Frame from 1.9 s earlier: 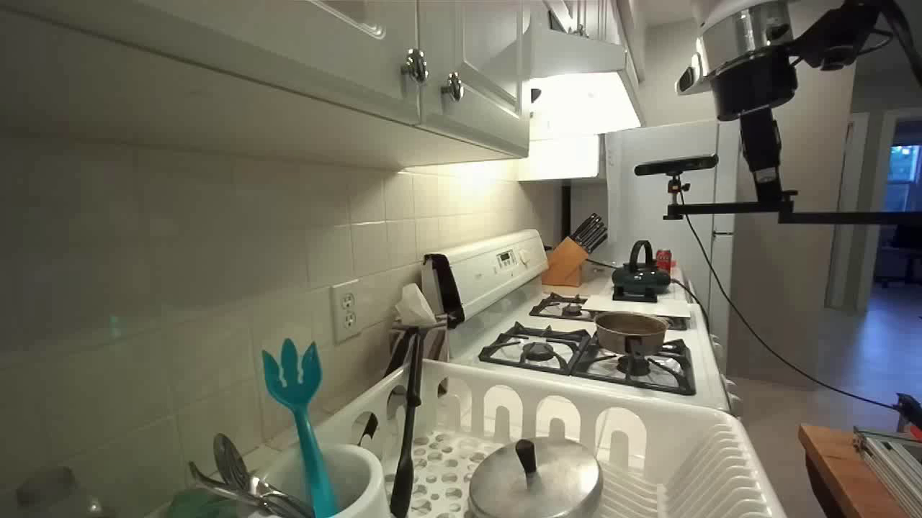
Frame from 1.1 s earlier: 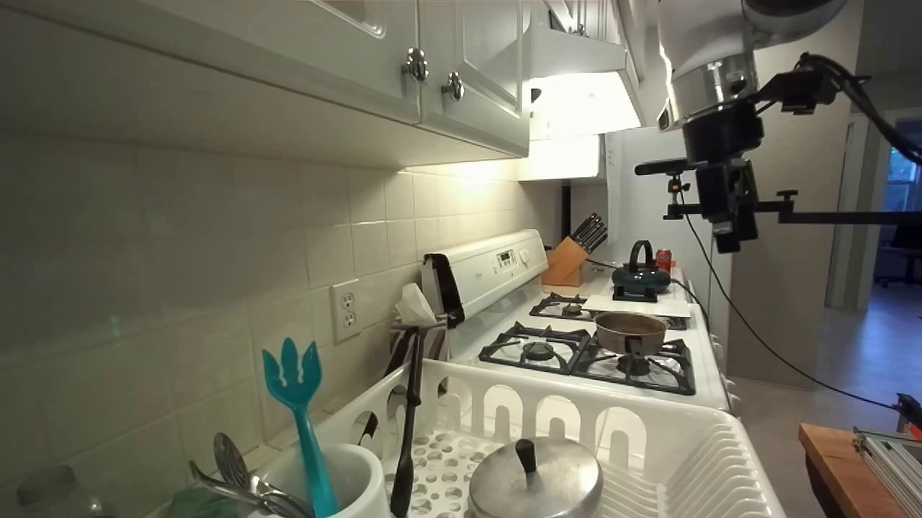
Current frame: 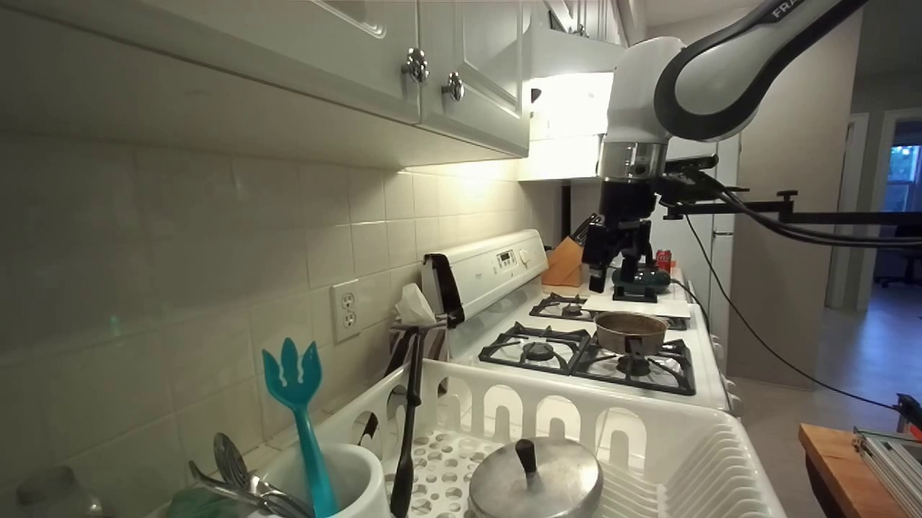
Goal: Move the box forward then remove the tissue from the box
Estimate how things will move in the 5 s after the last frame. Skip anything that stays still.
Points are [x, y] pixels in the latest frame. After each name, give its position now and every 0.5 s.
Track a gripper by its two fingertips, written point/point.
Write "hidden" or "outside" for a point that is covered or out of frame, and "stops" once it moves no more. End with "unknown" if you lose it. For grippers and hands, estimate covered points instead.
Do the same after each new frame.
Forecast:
gripper: [626, 282]/[598, 291] [596, 285]/[559, 287] [562, 296]/[524, 297] [546, 283]/[510, 286] [535, 292]/[500, 295] [506, 298]/[473, 302] [484, 299]/[452, 306] [465, 314]/[433, 321] [442, 313]/[410, 321] [429, 324]/[397, 333] [434, 332]/[403, 344]

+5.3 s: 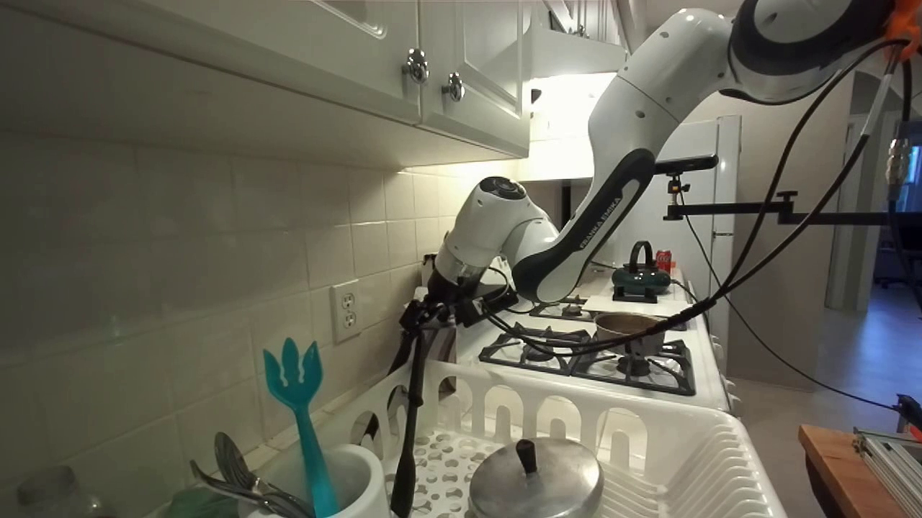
striped tissue box: [424, 360] [428, 358] [428, 358] [432, 359] [442, 359] [449, 357] [454, 355] [459, 353] [470, 356] [483, 360] [495, 365]
white tissue: [421, 307] [429, 307] [431, 308] [435, 309] [446, 310] [453, 309] [457, 307] [462, 305] [474, 309] [489, 313] [504, 317]
gripper: [439, 325]/[409, 339] [452, 313]/[422, 329] [447, 314]/[415, 325] [454, 325]/[423, 339] [465, 325]/[437, 343] [468, 322]/[442, 342] [463, 324]/[447, 350] [469, 324]/[460, 349] [499, 334]/[486, 358] [514, 334]/[497, 358] [522, 329]/[493, 350]

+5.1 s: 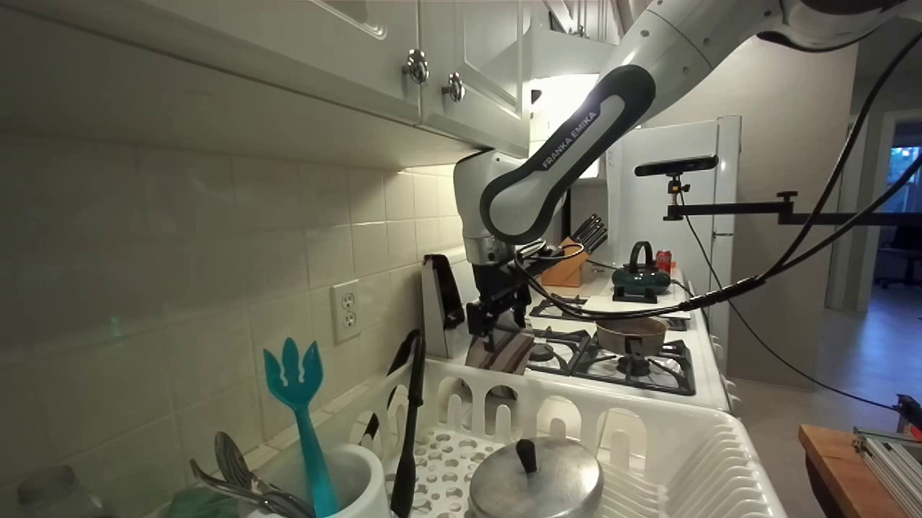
striped tissue box: [497, 366] [512, 361] [527, 356] [545, 357] stops
white tissue: [506, 318] [516, 313] [526, 309] [539, 308] stops
gripper: [521, 329]/[493, 350] [515, 323]/[500, 347] [543, 324]/[540, 348] [580, 322]/[581, 346] [570, 322]/[570, 347] [538, 313]/[529, 336] [532, 287]/[512, 304] [551, 267]/[526, 283] [543, 285]/[526, 298] [540, 295]/[537, 297] [534, 297]/[534, 297]

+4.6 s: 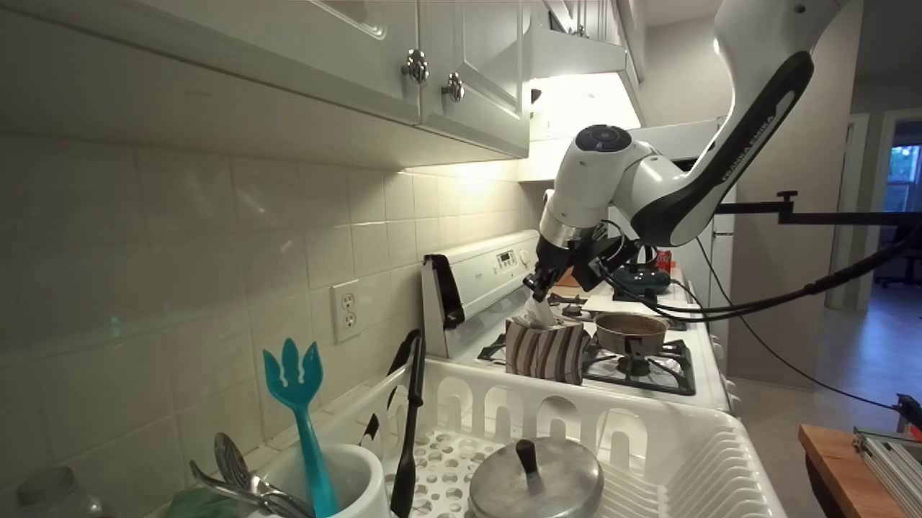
white tissue: [537, 311] [536, 308] [534, 305] [531, 294] [529, 281] [529, 273] [540, 270] [560, 261] [579, 252] [601, 244] [622, 239]
gripper: [538, 298]/[538, 298] [534, 295]/[533, 295] [530, 289]/[530, 289] [524, 260]/[524, 260] [522, 232]/[522, 232] [520, 221]/[520, 221] [540, 222]/[539, 222] [565, 204]/[565, 204] [585, 190]/[585, 190] [602, 184]/[602, 184] [620, 178]/[620, 178]

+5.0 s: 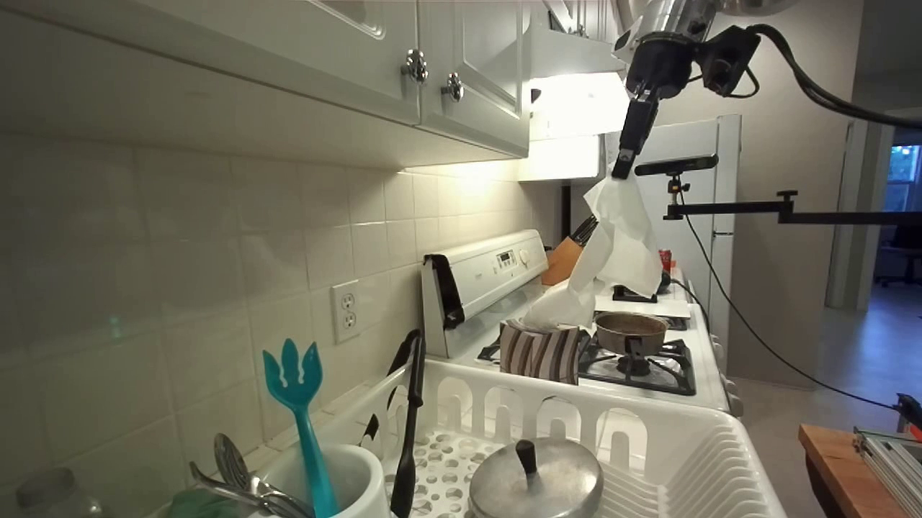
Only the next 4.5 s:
white tissue: [622, 239] [659, 234] [662, 262] [653, 289] [636, 302] [630, 308] hidden hidden hidden hidden
gripper: [620, 178]/[620, 178] [637, 164]/[638, 164] [646, 183]/[646, 183] [626, 228]/[626, 227] [611, 248]/[611, 248] [607, 251]/[607, 251] [605, 251]/[608, 253] [611, 244]/[611, 250] [614, 234]/[609, 239] unknown

